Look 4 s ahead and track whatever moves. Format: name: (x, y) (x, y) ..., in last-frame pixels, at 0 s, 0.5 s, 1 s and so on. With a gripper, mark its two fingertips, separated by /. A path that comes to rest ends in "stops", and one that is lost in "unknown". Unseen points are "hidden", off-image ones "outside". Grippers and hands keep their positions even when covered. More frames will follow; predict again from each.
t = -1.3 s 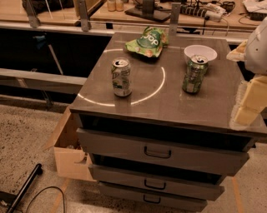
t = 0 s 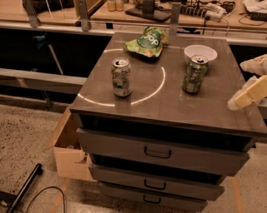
green soda can: (195, 74) (195, 74) (195, 74) (195, 74) (195, 74) (189, 77) (186, 78) stops
robot gripper: (231, 105)/(242, 65) (223, 96)/(243, 65) (212, 88)/(240, 61) (200, 83)/(230, 56) (188, 79)/(212, 55) (185, 76)/(200, 56) (181, 80)/(202, 53) (182, 83)/(206, 50) (199, 88)/(225, 55)

